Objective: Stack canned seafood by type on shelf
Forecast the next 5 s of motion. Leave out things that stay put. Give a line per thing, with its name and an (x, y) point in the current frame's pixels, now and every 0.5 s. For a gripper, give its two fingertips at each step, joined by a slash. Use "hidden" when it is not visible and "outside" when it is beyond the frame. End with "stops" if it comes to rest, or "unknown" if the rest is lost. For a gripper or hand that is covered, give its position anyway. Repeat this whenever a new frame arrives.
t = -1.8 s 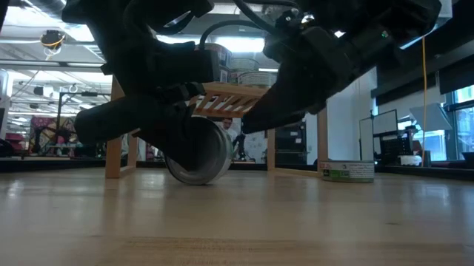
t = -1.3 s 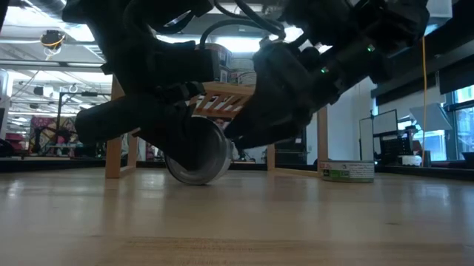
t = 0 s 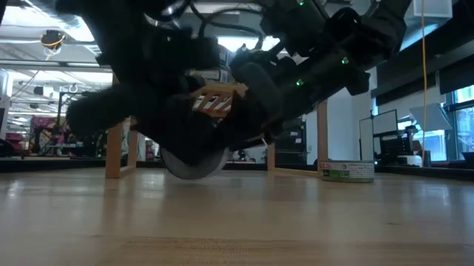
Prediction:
green-labeled seafood can: (195, 145) (212, 111) (237, 52) (262, 33) (269, 47) (268, 51) (263, 55) (258, 59) stops
robot's left gripper: (193, 164)/(193, 164) (204, 82)/(204, 82) (209, 18)/(209, 18) outside (256, 3)/(256, 3) (264, 16)/(264, 16) (262, 23)/(262, 23) (253, 43)/(253, 43) (253, 43)/(253, 43) (253, 45)/(253, 45) (261, 32)/(261, 32)
robot's right gripper: (202, 148)/(208, 151) (218, 114)/(223, 125) (243, 37)/(246, 54) (270, 15)/(273, 31) (271, 35)/(275, 49) (267, 44)/(273, 58) (259, 50)/(264, 64) (259, 50)/(264, 64) (255, 56)/(263, 75) (254, 51)/(263, 74) (254, 51)/(263, 74)

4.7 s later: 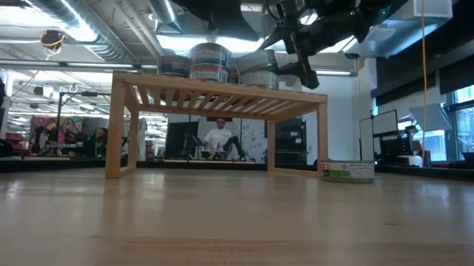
green-labeled seafood can: (256, 62) (256, 62) (258, 63) (265, 64) (270, 65) stops
green-labeled seafood can: (258, 81) (259, 81) (261, 81) (267, 81) (269, 82) stops
robot's left gripper: (258, 39)/(258, 39) (260, 34)/(260, 34) (267, 57)/(267, 57) (264, 56)/(265, 56) (266, 52)/(266, 52) (266, 53)/(266, 53) (268, 48)/(268, 48) (268, 48)/(268, 48) (276, 37)/(276, 37) (288, 44)/(288, 44) (285, 52)/(285, 52)
robot's right gripper: (255, 51)/(263, 74) (254, 50)/(263, 73) (254, 50)/(263, 73) (263, 54)/(272, 75) (269, 58)/(279, 78) (267, 52)/(278, 74) (274, 57)/(287, 77) (272, 51)/(285, 72) (272, 50)/(285, 72) (272, 49)/(284, 70) (273, 41)/(285, 65)

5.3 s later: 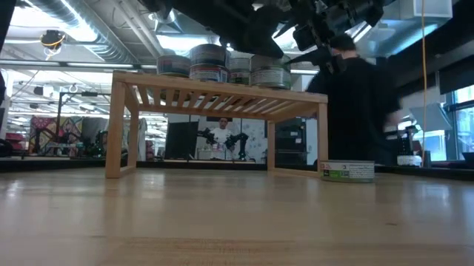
robot's left gripper: (282, 54)/(282, 54) (283, 34)/(283, 34) (254, 10)/(254, 10) (248, 6)/(248, 6) stops
robot's right gripper: (274, 37)/(286, 62) (286, 12)/(294, 40) (353, 33)/(358, 58) (374, 63)/(370, 81) (386, 143)/(377, 137) (380, 168)/(372, 159) (366, 165)/(359, 156) (365, 164)/(358, 155) (360, 163)/(353, 154) (362, 171)/(355, 162) (361, 175)/(354, 164)

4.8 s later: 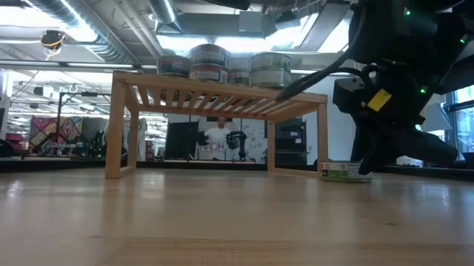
green-labeled seafood can: (346, 171) (346, 171) (346, 171) (346, 171) (345, 170) (343, 169) (346, 171) (349, 174) (353, 175) stops
robot's left gripper: (249, 6)/(249, 6) (249, 6)/(249, 6) (249, 6)/(249, 6) (249, 6)/(249, 6) (249, 6)/(249, 6) (249, 6)/(249, 6) (249, 6)/(249, 6) (247, 10)/(247, 10) (241, 18)/(241, 16) (253, 42)/(254, 40) (254, 50)/(255, 49)
robot's right gripper: (361, 175)/(354, 164) (362, 175)/(355, 165) (362, 175)/(355, 165) (362, 175)/(355, 165) (362, 174)/(353, 165) (368, 176)/(358, 168) (366, 171)/(356, 165) (364, 170)/(355, 165) (382, 168)/(370, 163) (379, 166)/(368, 161) (379, 166)/(367, 159)

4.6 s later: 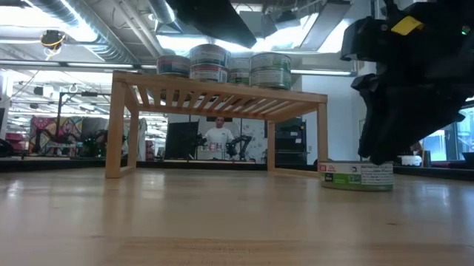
green-labeled seafood can: (356, 176) (355, 176) (353, 176) (352, 176) (350, 176) (350, 176) (350, 175) (366, 159) (355, 151) (311, 150) (274, 148)
robot's left gripper: (254, 46)/(255, 44) (254, 51)/(255, 49) (254, 51)/(255, 49) (254, 50)/(255, 49) (254, 50)/(255, 49) (254, 50)/(255, 49) (254, 51)/(256, 48) (254, 55)/(256, 52) (268, 80)/(271, 78) (268, 82)/(268, 73) (221, 91)/(219, 48)
robot's right gripper: (374, 164)/(363, 158) (380, 173)/(368, 165) (374, 182)/(363, 172) (371, 172)/(360, 163) (369, 171)/(358, 162) (378, 179)/(365, 171) (390, 178)/(373, 169) (390, 192)/(374, 180) (424, 216)/(398, 200) (412, 210)/(389, 196) (410, 207)/(386, 194)

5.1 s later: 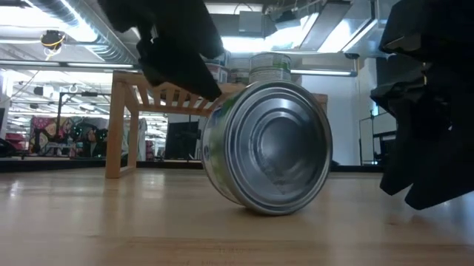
green-labeled seafood can: (267, 148) (276, 148) (264, 148) (258, 148) (252, 149) stops
robot's left gripper: (217, 94)/(216, 53) (216, 117)/(217, 81) (241, 130)/(252, 101) (244, 133)/(255, 111) (219, 131)/(222, 118) (216, 129)/(216, 116) (217, 120)/(217, 104) (217, 116)/(215, 98) (230, 98)/(233, 73) (232, 109)/(237, 88) (235, 128)/(241, 115)
robot's right gripper: (410, 207)/(386, 194) (373, 188)/(354, 179) (316, 166)/(308, 162) (300, 153)/(297, 154) (303, 155)/(302, 158) (309, 157)/(307, 163) stops

